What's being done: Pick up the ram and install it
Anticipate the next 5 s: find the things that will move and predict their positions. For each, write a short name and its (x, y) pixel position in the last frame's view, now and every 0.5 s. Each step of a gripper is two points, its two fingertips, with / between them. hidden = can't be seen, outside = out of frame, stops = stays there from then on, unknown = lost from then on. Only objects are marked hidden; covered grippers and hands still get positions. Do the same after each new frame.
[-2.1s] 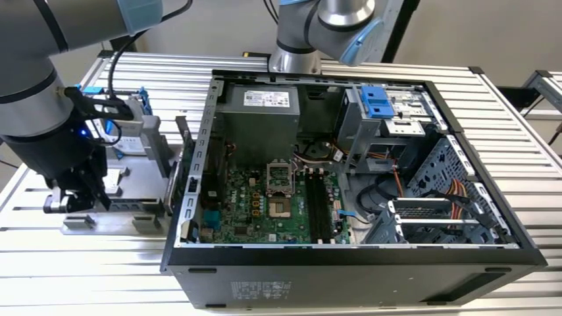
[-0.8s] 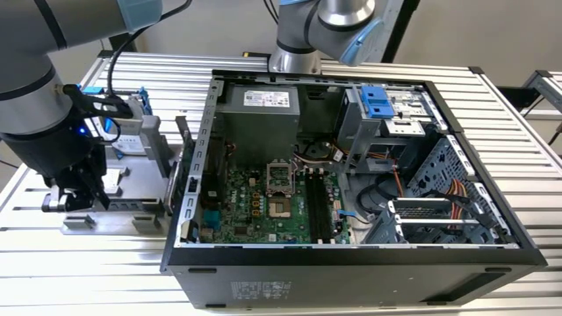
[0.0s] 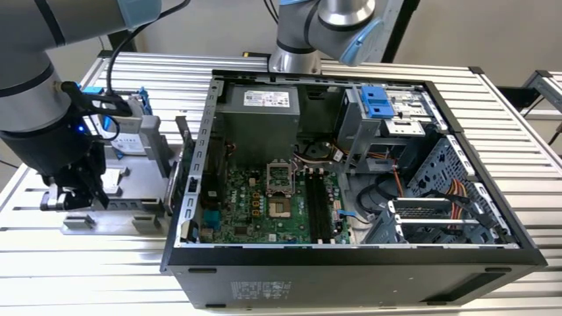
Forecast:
RAM stick: (97, 205) (96, 204) (95, 203) (94, 203) (93, 202) (92, 201) (91, 200) stops
gripper: (100, 205)/(100, 205) (99, 204)/(99, 204) (98, 203)/(98, 203) (97, 202)/(97, 202) (96, 201)/(96, 201) (95, 200)/(95, 200) stops

